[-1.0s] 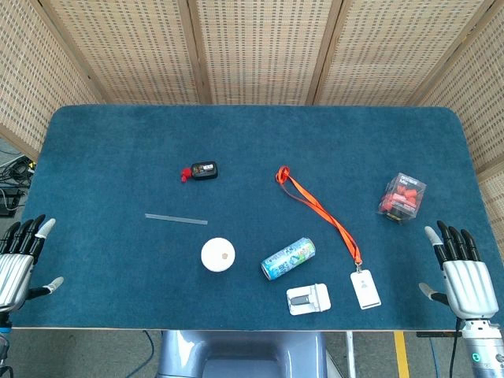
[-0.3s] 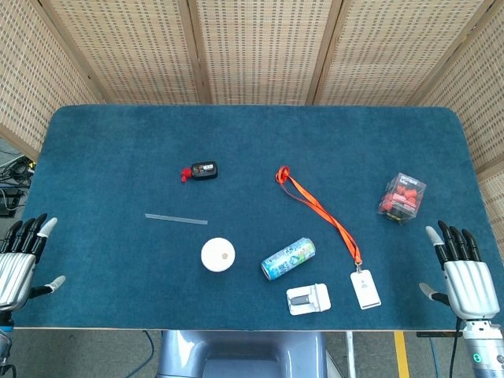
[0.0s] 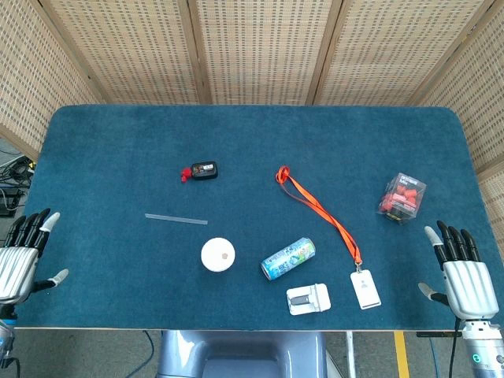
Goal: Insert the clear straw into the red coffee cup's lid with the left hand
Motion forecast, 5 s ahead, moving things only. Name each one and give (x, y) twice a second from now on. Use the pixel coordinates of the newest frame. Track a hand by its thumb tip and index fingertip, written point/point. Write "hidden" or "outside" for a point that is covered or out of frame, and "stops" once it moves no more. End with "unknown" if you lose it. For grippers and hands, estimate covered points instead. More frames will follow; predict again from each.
clear straw: (176, 219) (176, 219) (176, 219) (176, 219) (176, 219) (176, 219) (176, 219) (176, 219) (175, 217) (179, 208) (195, 211)
left robot hand: (67, 271)/(58, 213) (102, 225)/(109, 195) (140, 214)/(146, 197) (155, 217)/(159, 202) (166, 222)/(169, 210) (172, 222)/(175, 213) (174, 221)/(177, 215) (175, 222)/(177, 216) (174, 220)/(177, 214) (177, 210)/(179, 204) (192, 214)/(194, 208)
right robot hand: (420, 284)/(426, 228) (421, 283)/(429, 226) (424, 281)/(435, 224) (426, 280)/(437, 223) stops

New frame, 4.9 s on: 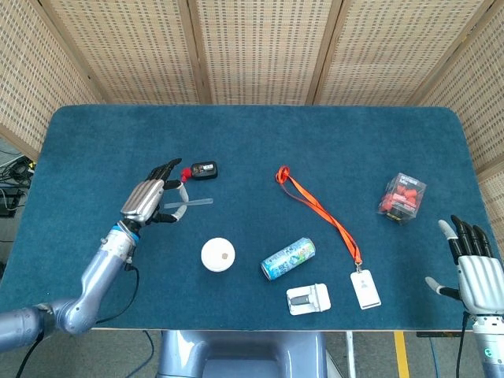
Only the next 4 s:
clear straw: (188, 203) (221, 240) (232, 250) (235, 249) (238, 249) (235, 250) (232, 252) (225, 254) (225, 254)
left robot hand: (185, 207)/(187, 201) (219, 241)/(223, 236) (228, 251)/(232, 246) (232, 251)/(235, 245) (235, 252)/(238, 246) (232, 253)/(235, 246) (230, 257)/(233, 241) (216, 263)/(221, 203) (177, 243)/(177, 183)

